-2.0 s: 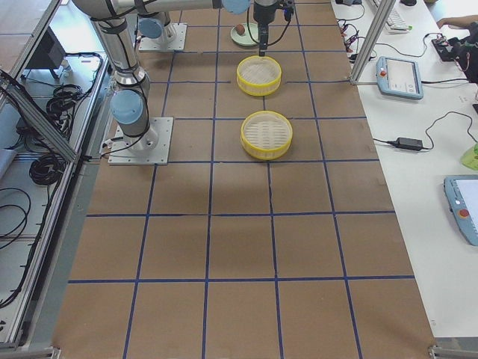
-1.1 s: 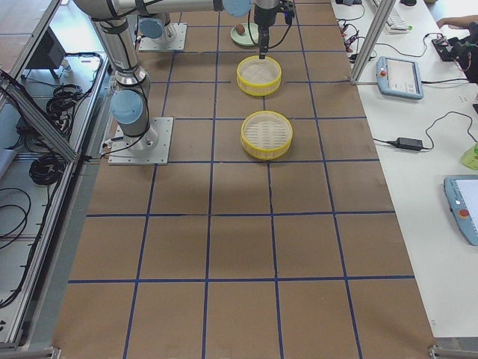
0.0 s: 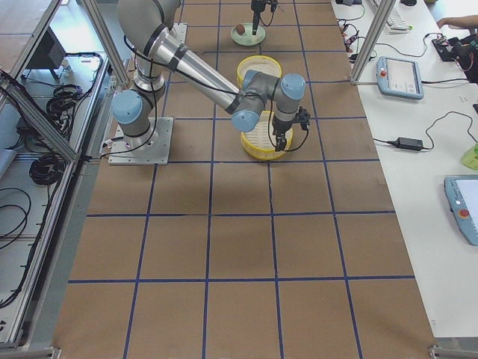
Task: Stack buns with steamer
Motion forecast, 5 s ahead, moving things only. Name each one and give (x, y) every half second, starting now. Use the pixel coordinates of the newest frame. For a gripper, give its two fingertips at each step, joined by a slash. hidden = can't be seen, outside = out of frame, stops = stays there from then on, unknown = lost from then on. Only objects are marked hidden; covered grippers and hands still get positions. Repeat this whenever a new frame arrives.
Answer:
yellow steamer basket: (267, 135) (267, 136) (268, 136) (268, 122) (269, 103) (269, 84) (267, 73) (264, 64) stops
robot's left gripper: (255, 25)/(254, 34) (254, 31)/(253, 38) (257, 31)/(257, 32) (257, 27)/(257, 27) (256, 51)/(256, 52) (259, 44)/(260, 51) (259, 19)/(258, 29) (246, 19)/(243, 28) (242, 25)/(241, 32) (244, 27)/(244, 29) (252, 17)/(252, 18)
robot's right gripper: (275, 135)/(278, 150) (274, 148)/(276, 159) (273, 153)/(273, 155) (275, 143)/(275, 144) (276, 125)/(276, 127) (273, 103)/(273, 104) (264, 80)/(264, 81) (262, 76)/(261, 77) stops

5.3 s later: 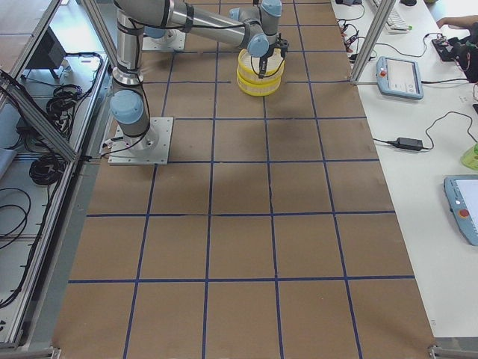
robot's left gripper: (255, 11)/(255, 12) (255, 13)/(255, 14) (256, 17)/(256, 18) (261, 25)/(261, 25) (267, 37)/(268, 39) (268, 29)/(269, 36) (264, 5)/(262, 14) outside outside stops
robot's right gripper: (260, 77)/(260, 78) (260, 79)/(260, 80) (260, 78)/(260, 82) (266, 64)/(265, 77) (254, 50)/(252, 65) (251, 46)/(249, 61) (251, 45)/(249, 60) (252, 44)/(250, 60) (253, 44)/(251, 60) (251, 41)/(249, 57) (250, 41)/(248, 56)

